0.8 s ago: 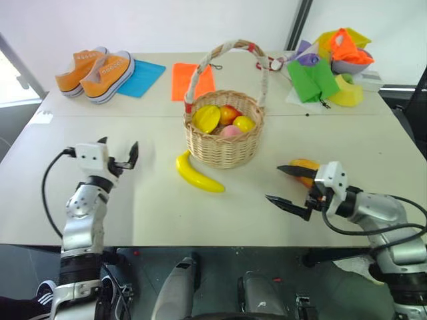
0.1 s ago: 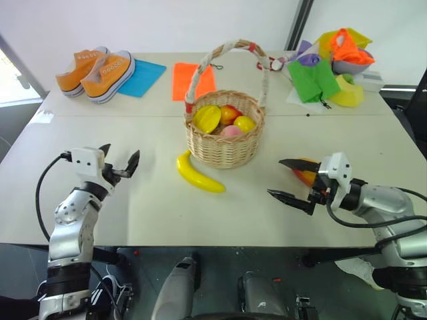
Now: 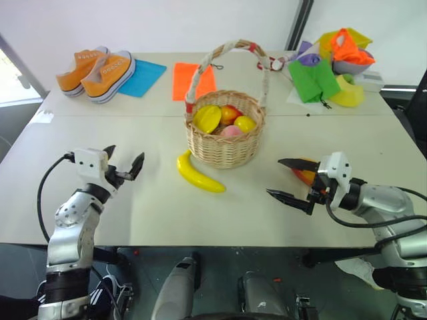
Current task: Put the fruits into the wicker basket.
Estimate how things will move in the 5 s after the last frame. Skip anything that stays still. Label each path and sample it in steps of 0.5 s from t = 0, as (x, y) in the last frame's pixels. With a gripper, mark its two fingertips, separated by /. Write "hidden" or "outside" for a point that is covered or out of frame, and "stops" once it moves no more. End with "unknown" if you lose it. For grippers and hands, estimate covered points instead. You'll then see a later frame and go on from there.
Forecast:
red and yellow mango: (311, 175) (311, 175) (313, 175) (315, 175) (296, 158) (232, 108) (236, 111) (236, 110) (241, 108) (242, 109) (232, 119)
yellow banana: (197, 176) (197, 176) (197, 176) (197, 176) (197, 176) (197, 176) (199, 177) (199, 177) (198, 177) (188, 178) (185, 164)
wicker basket: (225, 120) (225, 120) (225, 120) (225, 120) (225, 120) (223, 120) (227, 119) (228, 118) (235, 115) (238, 114) (231, 120)
left gripper: (115, 145)/(144, 152) (124, 145)/(152, 157) (154, 157)/(174, 181) (180, 166)/(194, 200) (171, 157)/(189, 186) (166, 157)/(189, 179) (167, 162)/(191, 178) (176, 160)/(199, 165) (181, 162)/(199, 162) (174, 163)/(187, 162) (173, 148)/(186, 149)
right gripper: (266, 189)/(277, 161) (268, 174)/(284, 147) (287, 171)/(305, 148) (303, 179)/(321, 161) (280, 168)/(298, 148) (218, 121)/(237, 102) (245, 139)/(258, 109) (256, 177)/(262, 142) (257, 187)/(261, 151) stops

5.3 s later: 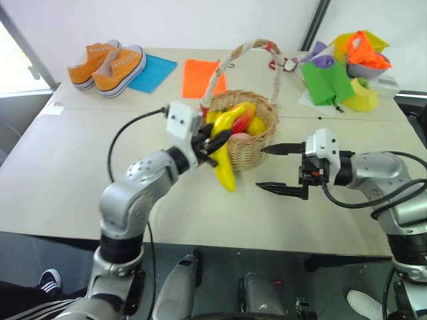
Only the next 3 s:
red and yellow mango: (240, 119) (232, 118) (231, 120) (228, 120) (231, 121) (296, 127) (369, 131)
yellow banana: (224, 145) (232, 105) (207, 115) (202, 118) (205, 120) (269, 123) (344, 122)
wicker basket: (239, 120) (231, 120) (226, 123) (222, 122) (226, 123) (290, 129) (359, 133)
left gripper: (216, 125)/(232, 130) (219, 89)/(234, 87) (205, 101)/(237, 105) (176, 124)/(202, 145) (148, 132)/(175, 153) (159, 129)/(185, 150) (178, 123)/(202, 145)
right gripper: (255, 184)/(260, 150) (260, 183)/(267, 151) (261, 169)/(271, 140) (259, 115)/(281, 95) (248, 95)/(265, 82) (326, 108)/(335, 100) (402, 134)/(411, 120)

